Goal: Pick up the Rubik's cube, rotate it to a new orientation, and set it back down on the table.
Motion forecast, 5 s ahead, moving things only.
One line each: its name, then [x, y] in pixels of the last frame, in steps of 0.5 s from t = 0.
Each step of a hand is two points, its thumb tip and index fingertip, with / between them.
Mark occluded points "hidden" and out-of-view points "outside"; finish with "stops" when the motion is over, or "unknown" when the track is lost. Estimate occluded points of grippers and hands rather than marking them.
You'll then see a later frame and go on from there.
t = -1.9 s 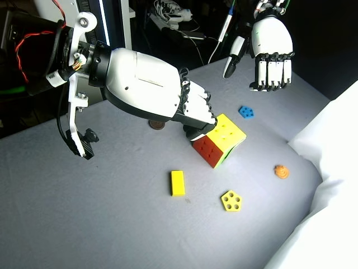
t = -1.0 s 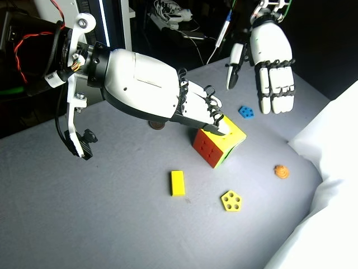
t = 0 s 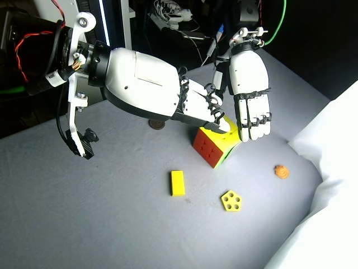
right robot hand: [218, 104]/[244, 140] [213, 109]/[241, 148] [211, 113]/[238, 152] [210, 118]/[236, 158] [212, 121]/[237, 162] [218, 115]/[247, 157] [218, 115]/[247, 158] [216, 117]/[243, 160] stops

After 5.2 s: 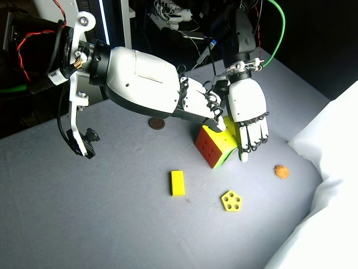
Rubik's cube: [220, 141] [219, 132] [226, 121] [228, 117] [225, 119] [221, 122] [221, 122] [223, 122] [225, 122] [227, 122] [228, 121]
left robot hand: [185, 100]/[219, 101] [183, 103]/[216, 103] [177, 93]/[219, 88] [171, 99]/[221, 95] [175, 105]/[211, 101] [177, 104]/[210, 99] [186, 105]/[217, 100] [188, 106]/[218, 101] [190, 107]/[220, 102] [191, 108]/[219, 104] [190, 110]/[216, 106]
right robot hand: [217, 118]/[244, 161] [214, 110]/[239, 149] [220, 97]/[250, 137] [220, 92]/[251, 133] [218, 97]/[250, 137] [213, 98]/[246, 140] [214, 99]/[246, 140] [216, 98]/[248, 140] [218, 98]/[250, 140] [219, 99]/[252, 140] [219, 102]/[254, 140]

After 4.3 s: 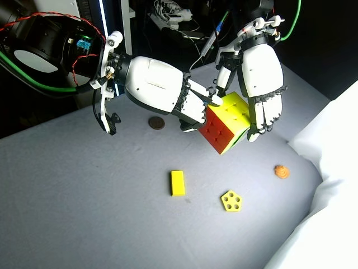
Rubik's cube: [226, 122] [227, 121] [229, 121] [230, 121] [232, 121] [233, 121] stops
left robot hand: [191, 108]/[220, 103] [190, 109]/[217, 105] [189, 111]/[214, 108] [189, 114]/[213, 110] [188, 116]/[212, 113] [187, 119]/[210, 117] [187, 123]/[210, 122] [189, 119]/[212, 117] [194, 114]/[216, 110] [207, 103]/[231, 101] [219, 95]/[244, 92]
right robot hand: [219, 98]/[251, 140] [219, 101]/[253, 140] [219, 104]/[255, 140] [219, 106]/[257, 140] [220, 106]/[259, 140] [221, 106]/[260, 140] [224, 105]/[263, 140] stops

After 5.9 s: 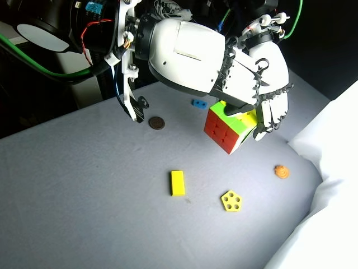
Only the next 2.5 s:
Rubik's cube: [231, 123] [230, 124] [225, 128] [222, 131] [220, 133] [219, 135]
left robot hand: [237, 86]/[262, 79] [238, 94]/[275, 89] [236, 98]/[277, 95] [235, 98]/[275, 96] [233, 98]/[272, 97] [230, 99]/[268, 98]
right robot hand: [220, 105]/[257, 139] [219, 106]/[253, 140] [215, 110]/[247, 144] [212, 113]/[244, 146] [214, 111]/[247, 146] [220, 108]/[253, 145]

